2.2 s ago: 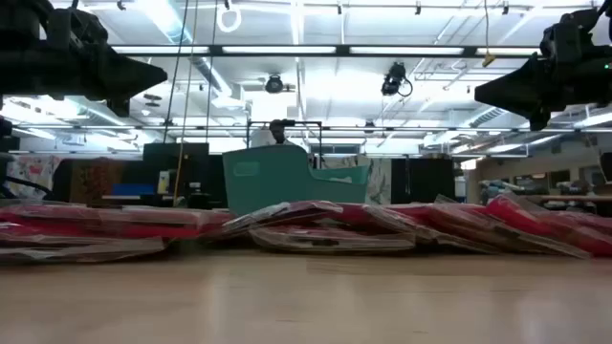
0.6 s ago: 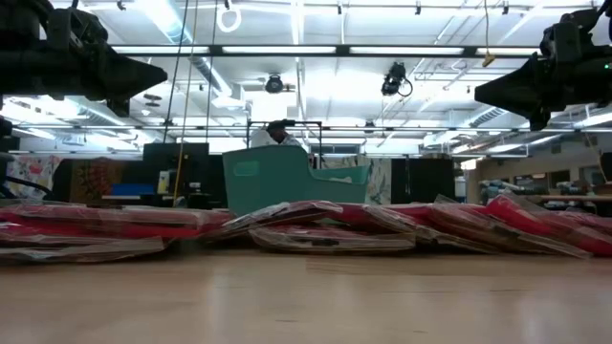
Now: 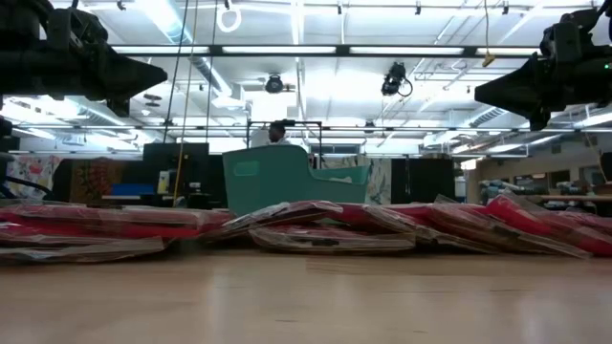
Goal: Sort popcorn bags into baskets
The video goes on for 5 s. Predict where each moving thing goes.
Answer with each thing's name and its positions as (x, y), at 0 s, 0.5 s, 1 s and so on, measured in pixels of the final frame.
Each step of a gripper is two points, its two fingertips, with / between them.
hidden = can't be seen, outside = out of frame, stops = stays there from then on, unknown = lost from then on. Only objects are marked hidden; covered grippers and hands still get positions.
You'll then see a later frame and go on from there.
red popcorn bag: (113, 221) (113, 221) (113, 221) (113, 221) (113, 221) (113, 221) (113, 221) (113, 221) (108, 217) (129, 198) (202, 161)
robot's left gripper: (169, 79)/(168, 77) (167, 55)/(166, 52) (172, 57)/(171, 53) (181, 72)/(178, 68) (180, 96)/(156, 77) (205, 126)/(182, 119) (232, 143)/(211, 153) (227, 195)/(185, 230) (184, 217)/(164, 235) (180, 144)/(179, 144) (270, 7)/(270, 7)
robot's right gripper: (474, 93)/(474, 98) (473, 91)/(474, 95) (476, 61)/(476, 67) (466, 60)/(464, 67) (461, 62)/(458, 69) (455, 52)/(451, 59) (445, 49)/(442, 55) (445, 55)/(442, 59) stops

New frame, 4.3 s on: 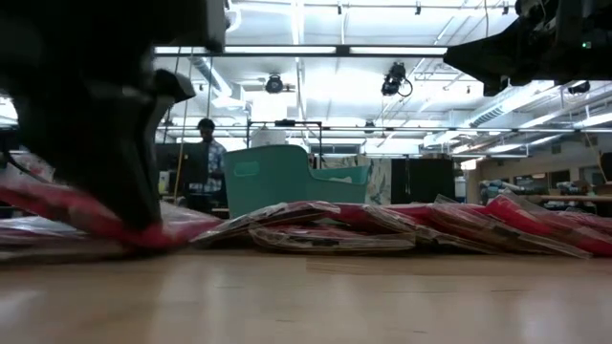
red popcorn bag: (100, 212) (173, 176) (246, 140) (318, 103) (302, 133) (287, 162) (281, 176) (291, 171) (300, 164) hidden hidden
red popcorn bag: (268, 221) (264, 222) (259, 223) stops
robot's left gripper: (154, 221)/(153, 222) (243, 29)/(243, 29) (321, 8)/(321, 8) (332, 60)/(332, 60) (320, 123)/(320, 123) (302, 144)/(302, 144) (290, 152)/(290, 152) (317, 133)/(317, 133) (315, 134)/(314, 135) (327, 156)/(327, 156) (317, 172)/(316, 173)

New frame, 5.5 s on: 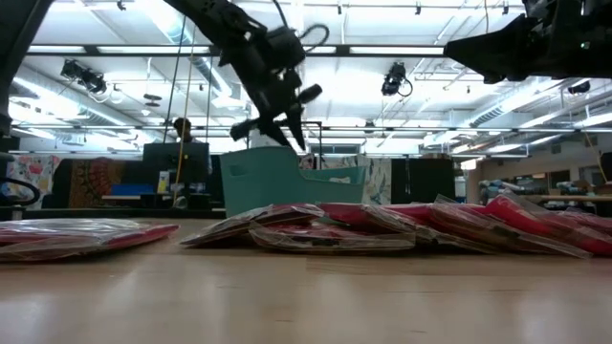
red popcorn bag: (255, 224) (255, 224) (255, 224) (255, 224) (255, 224) (252, 225) (242, 227) (247, 164) (291, 88) (311, 89) (296, 112)
robot's left gripper: (306, 150)/(297, 155) (321, 102)/(319, 98) (270, 100)/(266, 94) (256, 146)/(247, 147) (258, 185)/(251, 203) (254, 211)/(245, 241) (243, 222)/(241, 227) (257, 109)/(257, 108) (286, 15)/(286, 15) (317, 39)/(317, 39) (287, 82)/(287, 82)
robot's right gripper: (444, 48)/(442, 51) (436, 56)/(436, 57) (431, 43)/(431, 44) (427, 46)/(427, 48) (429, 40)/(427, 44) (429, 40)/(427, 44) (429, 40)/(427, 44) (429, 43)/(427, 47) stops

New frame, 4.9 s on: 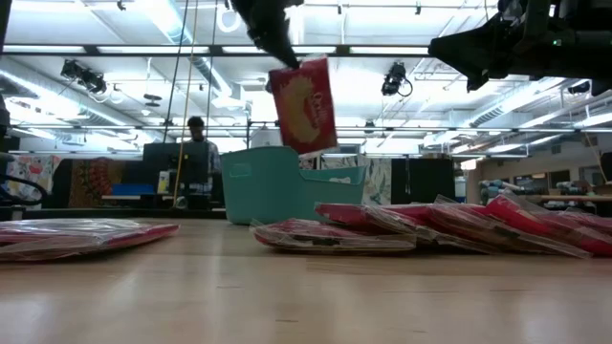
red popcorn bag: (303, 107) (270, 130) (263, 159) (285, 172) hidden hidden hidden hidden hidden hidden hidden
robot's left gripper: (298, 71)/(298, 71) (267, 93)/(267, 93) (267, 124)/(267, 124) (292, 145)/(290, 146) (310, 128)/(301, 136) (299, 113)/(290, 108) (175, 147)/(151, 138) (81, 175)/(71, 172) outside outside outside
robot's right gripper: (429, 45)/(427, 50) (430, 43)/(427, 48) (430, 43)/(428, 47) (430, 47)/(427, 51) (429, 52)/(427, 56) (429, 49)/(427, 53) (429, 47)/(427, 51) (430, 41)/(428, 45) (431, 32)/(429, 36) stops

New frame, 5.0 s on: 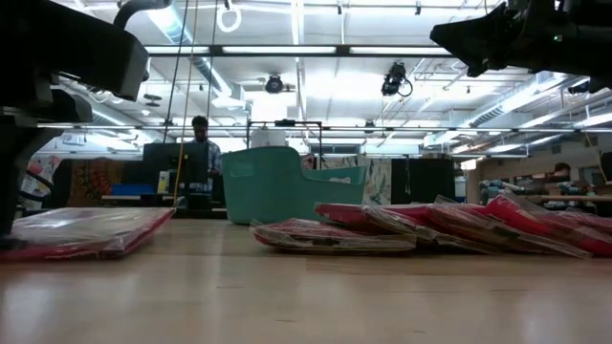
red popcorn bag: (78, 233) (166, 177) (254, 121) (324, 83) (321, 116) (318, 149) (290, 169) hidden hidden hidden hidden
robot's left gripper: outside (110, 83)/(110, 83) (247, 25)/(247, 25) (310, 35)/(310, 35) (314, 62)/(314, 62) (311, 112)/(311, 112) (272, 146)/(272, 146) (273, 141)/(263, 144) (320, 113)/(303, 119) (357, 158)/(333, 175) (359, 203)/(332, 220)

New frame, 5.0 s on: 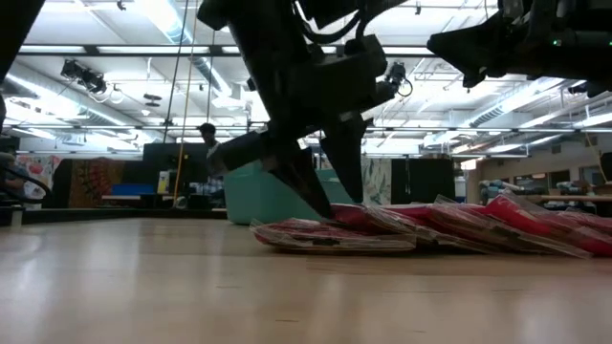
red popcorn bag: (402, 226) (398, 217) (379, 126) (349, 110) (328, 127) (310, 146) (292, 164) (292, 178) hidden hidden hidden
robot's left gripper: (359, 203)/(332, 220) (350, 217)/(348, 218) (332, 109)/(331, 109) (326, 98)/(326, 98) (294, 115)/(294, 115) (279, 137)/(279, 137) (275, 164)/(277, 164) (292, 158)/(300, 158) (351, 132)/(347, 134) (311, 180)/(283, 190) (307, 215)/(260, 233)

